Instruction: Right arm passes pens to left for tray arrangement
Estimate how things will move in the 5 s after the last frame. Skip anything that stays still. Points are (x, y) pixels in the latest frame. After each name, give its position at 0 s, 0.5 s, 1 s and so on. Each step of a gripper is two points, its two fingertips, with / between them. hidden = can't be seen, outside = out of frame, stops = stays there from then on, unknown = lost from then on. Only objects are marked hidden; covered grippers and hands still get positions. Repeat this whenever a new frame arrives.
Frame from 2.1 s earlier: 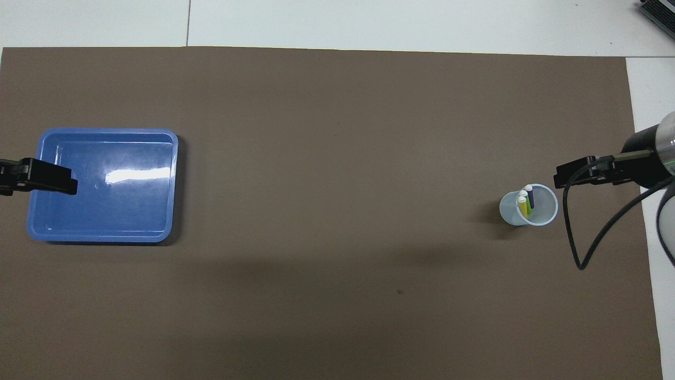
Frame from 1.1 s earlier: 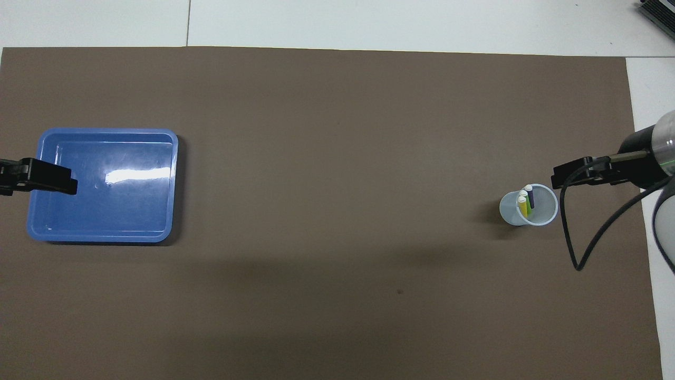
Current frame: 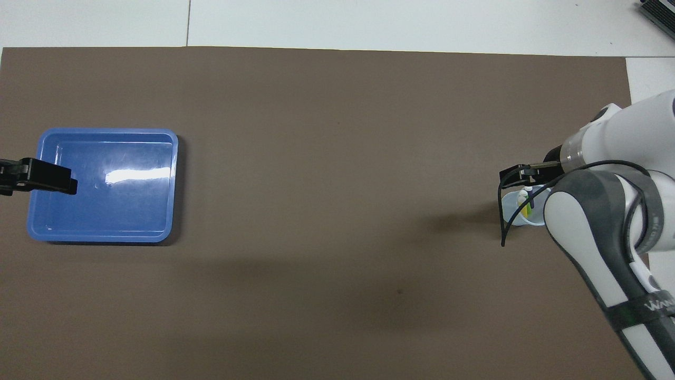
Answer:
yellow pen: (523, 207) (523, 207) (523, 207) (523, 207) (523, 207) (524, 207) (527, 208) (533, 210) (543, 212) (544, 207) (504, 198)
robot's left gripper: (69, 186)/(9, 188) (67, 186)/(7, 188) (58, 185)/outside (61, 182)/(0, 185) (66, 181)/(6, 184) (67, 180)/(7, 183) (66, 163)/(8, 167) (84, 172)/(28, 175) (119, 171)/(74, 180) (181, 162)/(144, 177) (208, 148)/(189, 176)
robot's right gripper: (548, 182)/(505, 184) (537, 199)/(496, 198) (538, 207)/(505, 205) (535, 207)/(509, 205) (539, 201)/(512, 200) (538, 202)/(516, 201) (537, 204)/(521, 203) (542, 204)/(533, 204) (556, 209)/(546, 210) (569, 204)/(559, 205) (523, 199)/(514, 200)

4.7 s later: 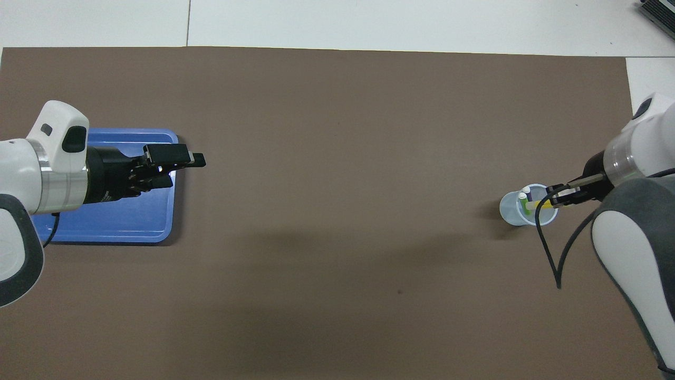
yellow pen: (542, 204) (481, 195) (418, 180) (346, 165) (301, 157) (290, 159) (290, 160) (290, 161) (290, 161) (279, 159) (234, 164)
robot's left gripper: (199, 158)/(169, 178) (209, 141)/(196, 173) (226, 113)/(234, 154) (239, 114)/(252, 157) (274, 131)/(286, 173) (285, 140)/(291, 160) (286, 143)/(289, 154) (292, 149)/(294, 157) (292, 150)/(294, 158) (266, 146)/(267, 153) (226, 162)/(226, 168)
robot's right gripper: (567, 200)/(557, 202) (502, 192)/(494, 192) (406, 176)/(397, 172) (350, 169)/(343, 161) (309, 162)/(303, 153) (300, 164)/(294, 155) (300, 165)/(294, 157) (311, 178)/(293, 153) (408, 198)/(365, 175) (490, 187)/(443, 191) (533, 190)/(489, 194)

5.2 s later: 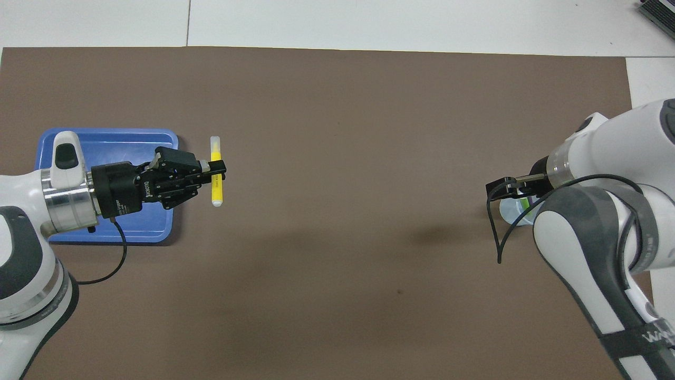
yellow pen: (216, 171) (192, 191) (169, 200) (129, 198) (116, 185) (125, 178) (137, 178) stops
robot's left gripper: (217, 169)/(216, 174) (200, 186)/(198, 190) (160, 204)/(156, 206) (131, 202)/(125, 203) (118, 181)/(111, 182) (129, 176)/(123, 177) (142, 176)/(136, 177) (144, 176)/(138, 177) (149, 175)/(129, 177) (148, 173)/(125, 175) (148, 145)/(127, 152)
robot's right gripper: (538, 194)/(495, 196) (541, 192)/(499, 191) (545, 198)/(507, 195) (540, 204)/(510, 201) (537, 203)/(510, 200) (533, 203)/(520, 201) (543, 201)/(522, 199) (553, 198)/(526, 195) (548, 198)/(530, 196) (560, 188)/(525, 186) (546, 180)/(516, 179)

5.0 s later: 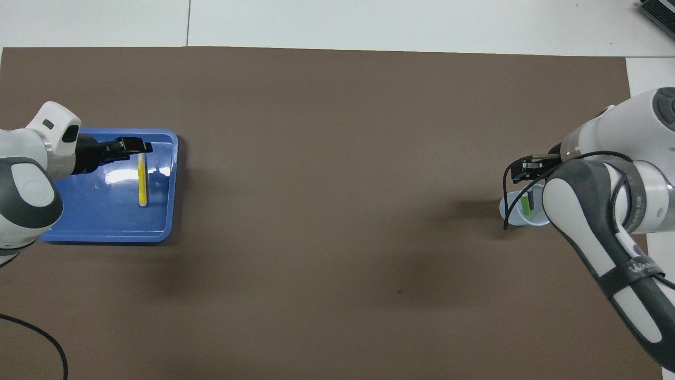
purple pen: (530, 201) (530, 201) (530, 201) (530, 202) (532, 204) (546, 208) (551, 200) (515, 194) (426, 173) (338, 145) (293, 138)
robot's left gripper: (148, 147)/(126, 154) (168, 127)/(151, 143) (178, 113)/(167, 140) (192, 110)/(187, 143) (202, 102)/(203, 139) (211, 108)/(211, 144) (229, 121)/(231, 155) (233, 129)/(234, 162) (234, 133)/(237, 166) (249, 146)/(251, 178) (309, 162)/(306, 194)
robot's right gripper: (548, 180)/(517, 179) (537, 186)/(508, 184) (534, 192)/(517, 191) (534, 195)/(521, 194) (539, 203)/(530, 203) (568, 201)/(559, 203) (575, 191)/(565, 195) (517, 182)/(507, 183) (420, 164)/(412, 160) (347, 144)/(342, 136) (296, 148)/(292, 138)

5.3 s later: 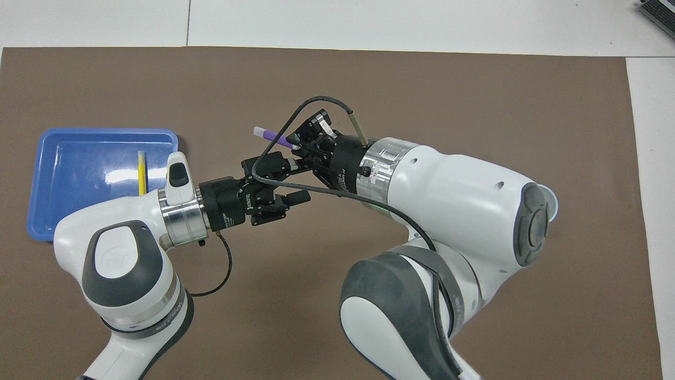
purple pen: (281, 140) (285, 144) (283, 150) (268, 160) (255, 167) (256, 164) (254, 161) (253, 159) (253, 161) (245, 169) (218, 186)
robot's left gripper: (309, 161)/(307, 191) (272, 146)/(277, 178) (242, 137)/(251, 170) (241, 135)/(250, 168) (254, 140)/(260, 168) (262, 148)/(263, 157) (261, 147)/(263, 157) (263, 149)/(264, 156) (263, 149)/(264, 156) (256, 161)/(255, 167) (233, 183)/(230, 187)
robot's right gripper: (296, 147)/(292, 138) (294, 144)/(289, 134) (300, 157)/(295, 148) (284, 167)/(280, 158) (271, 177)/(266, 168) (271, 175)/(266, 166) (271, 175)/(266, 166) (286, 184)/(270, 155) (382, 192)/(348, 160) (460, 186)/(415, 178) (533, 177)/(489, 187)

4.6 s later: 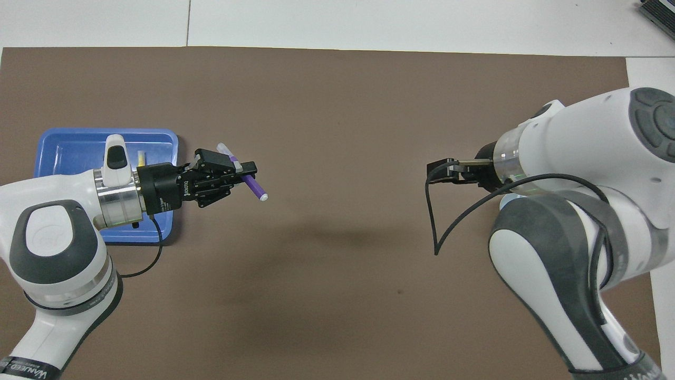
purple pen: (243, 172) (211, 191) (162, 198) (115, 197) (89, 193) (65, 183) (75, 178) (85, 178) (93, 179) (96, 180) (100, 190)
robot's left gripper: (252, 166)/(251, 171) (224, 187)/(220, 191) (177, 198)/(171, 201) (128, 200)/(121, 201) (77, 193)/(68, 193) (74, 185)/(66, 185) (85, 180)/(78, 180) (93, 179)/(86, 180) (102, 179)/(95, 180) (102, 179)/(95, 180) (105, 184)/(98, 185)
robot's right gripper: (480, 180)/(435, 178) (537, 185)/(494, 196) (568, 203)/(534, 213) (558, 208)/(530, 216) (567, 219)/(541, 223) (561, 223)/(537, 225) (559, 223)/(538, 225) (554, 225)/(541, 226) (550, 224)/(543, 225) (552, 213)/(543, 215) (559, 212)/(550, 214)

